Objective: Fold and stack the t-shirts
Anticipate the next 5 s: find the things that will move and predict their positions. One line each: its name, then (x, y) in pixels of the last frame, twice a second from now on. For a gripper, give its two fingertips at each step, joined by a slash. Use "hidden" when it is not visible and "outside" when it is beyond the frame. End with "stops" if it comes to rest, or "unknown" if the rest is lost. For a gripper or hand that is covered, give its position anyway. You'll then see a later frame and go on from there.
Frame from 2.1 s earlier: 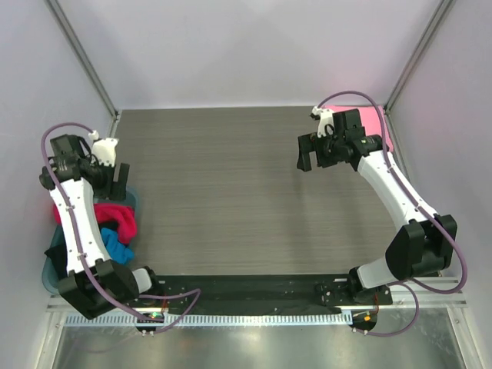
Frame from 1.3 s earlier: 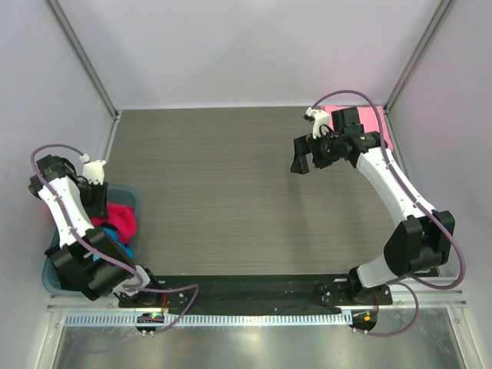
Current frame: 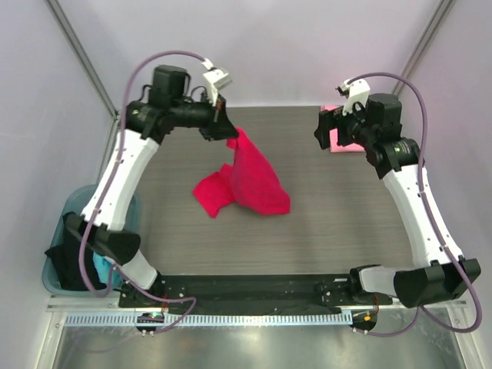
red t-shirt: (246, 183) (247, 180) (231, 169) (237, 181) (244, 188) (244, 188) (244, 188) (244, 188) (245, 188) (253, 190) (261, 194)
robot's left gripper: (238, 133)/(238, 133) (246, 125)/(246, 125) (234, 104)/(234, 104) (278, 135)/(292, 144) (197, 145)/(211, 149) (198, 166)/(212, 168) (193, 160)/(207, 162) (193, 160)/(206, 162) (186, 156)/(201, 158) (186, 187)/(198, 188) (203, 206)/(212, 207)
robot's right gripper: (316, 133)/(343, 123) (319, 152)/(344, 135) (315, 152)/(339, 137) (330, 158)/(357, 144) (294, 168)/(313, 159) (265, 162)/(277, 150) (268, 174)/(271, 169) (266, 178)/(273, 168) (278, 173)/(279, 172) (320, 212)/(320, 208) (316, 206)/(321, 194)

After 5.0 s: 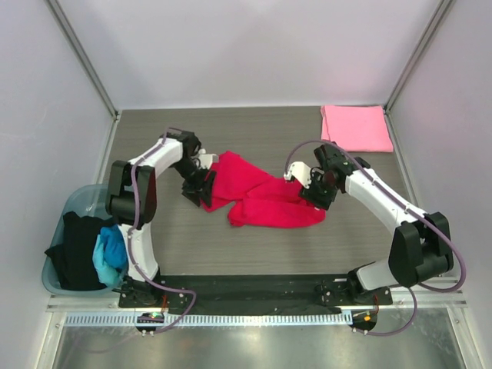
red t-shirt: (261, 194) (262, 194) (264, 194) (262, 186) (253, 172) (249, 181) (251, 196) stops
robot's left gripper: (201, 206)/(211, 206) (204, 208)/(216, 209) (208, 208)/(213, 208) (206, 193)/(206, 193) (175, 139)/(175, 139) (169, 148)/(169, 148) (194, 159)/(194, 159) (186, 148)/(196, 151) stops
robot's right gripper: (316, 207)/(321, 195) (313, 192)/(321, 181) (301, 172)/(310, 163) (304, 163)/(304, 163) (329, 117)/(329, 117) (343, 137)/(343, 137) (332, 189)/(334, 186) (343, 203)/(350, 195) (335, 231)/(340, 228) (334, 228)/(339, 227) (333, 226)/(336, 226)

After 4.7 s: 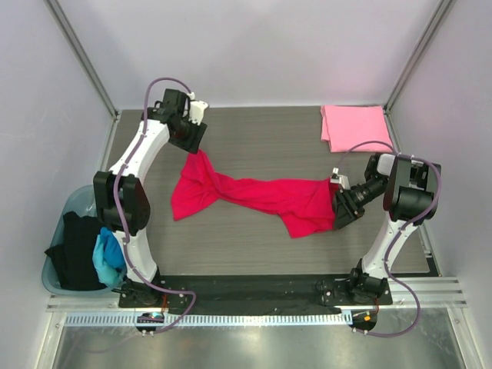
red t-shirt: (251, 196) (252, 196) (252, 193) (252, 191) (252, 191) (252, 191) (256, 190) (258, 165) (263, 155) (276, 183) (262, 174)
robot's left gripper: (186, 147)/(197, 152) (184, 146)/(195, 152) (179, 153)/(190, 158) (174, 167)/(183, 169) (182, 174)/(190, 175) (183, 177)/(188, 178) (186, 179)/(186, 179) (163, 123)/(163, 123) (138, 117)/(138, 117) (97, 112)/(97, 112) (116, 78)/(116, 78)
robot's right gripper: (333, 228)/(338, 227) (333, 224)/(334, 224) (344, 200)/(344, 200) (346, 182)/(346, 182) (346, 181)/(346, 181) (345, 182)/(345, 182) (345, 176)/(345, 176) (364, 106)/(364, 106) (386, 102)/(386, 102) (423, 105)/(423, 105) (423, 38)/(423, 38)

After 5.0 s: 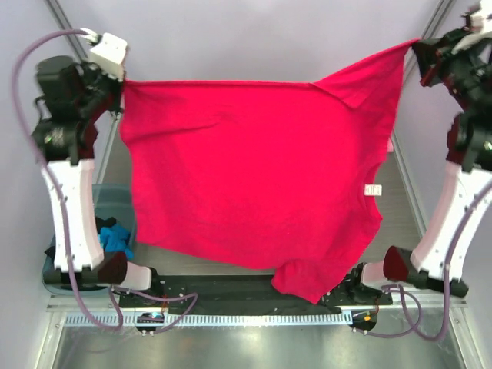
red t-shirt: (261, 173) (254, 190) (253, 191) (249, 180) (248, 178) (247, 178) (247, 185) (247, 192) stops
robot's left gripper: (123, 82)/(123, 82) (172, 127)/(172, 127) (172, 125)/(172, 125) (167, 110)/(167, 110) (169, 113)/(169, 113) (169, 110)/(169, 110) (161, 122)/(161, 122) (163, 136)/(163, 136) (159, 151)/(159, 151) (152, 158)/(152, 158) (154, 176)/(159, 177)
robot's right gripper: (417, 41)/(417, 41) (329, 110)/(329, 110) (325, 111)/(325, 111) (317, 94)/(317, 94) (318, 103)/(318, 103) (326, 94)/(326, 94) (327, 118)/(327, 118) (328, 138)/(328, 138) (325, 152)/(325, 152) (321, 166)/(321, 166) (319, 171)/(324, 171)

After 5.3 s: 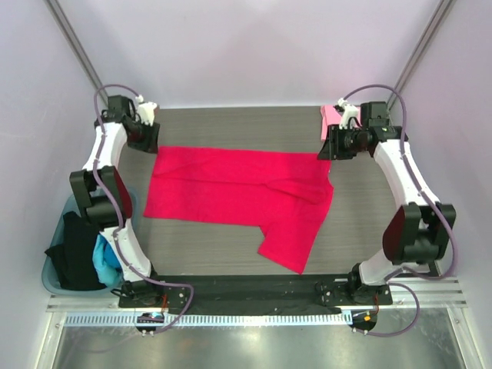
red t-shirt: (247, 195) (247, 195) (247, 195) (247, 195) (247, 191) (252, 169) (256, 146) (255, 143) (253, 176) (261, 194) (257, 185)
robot's left gripper: (148, 149)/(158, 152) (152, 152)/(162, 152) (153, 151)/(169, 149) (154, 153)/(170, 149) (158, 151)/(167, 149) (166, 149)/(166, 149) (148, 119)/(148, 119) (135, 120)/(135, 120) (118, 126)/(118, 126) (151, 152)/(151, 152) (164, 149)/(164, 149)
robot's right gripper: (319, 158)/(327, 157) (331, 147)/(339, 148) (326, 155)/(336, 156) (325, 158)/(333, 160) (324, 158)/(326, 159) (324, 156)/(325, 156) (333, 119)/(334, 119) (352, 109)/(354, 108) (381, 134)/(383, 132) (343, 142)/(345, 142) (326, 136)/(327, 136)

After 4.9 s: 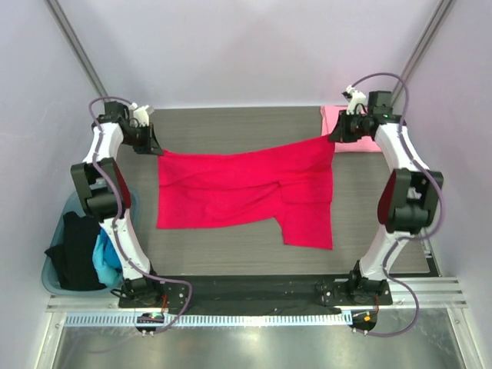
red t-shirt: (257, 188) (256, 169) (247, 144) (249, 155) (255, 182) (254, 189) (250, 176) (248, 172) stops
robot's left gripper: (163, 153)/(163, 153) (169, 138)/(169, 138) (136, 100)/(136, 100) (120, 123)/(120, 123) (146, 142)/(146, 142) (168, 155)/(168, 155) (164, 144)/(164, 144) (157, 136)/(157, 136) (145, 130)/(156, 129) (149, 158)/(157, 158) (151, 182)/(159, 183)
robot's right gripper: (329, 139)/(330, 139) (322, 118)/(323, 118) (348, 87)/(349, 86) (374, 110)/(376, 109) (339, 123)/(340, 122) (319, 141)/(320, 141) (315, 132)/(316, 132) (315, 129)/(316, 129) (312, 123)/(320, 121) (315, 157)/(323, 151) (313, 187)/(319, 181)

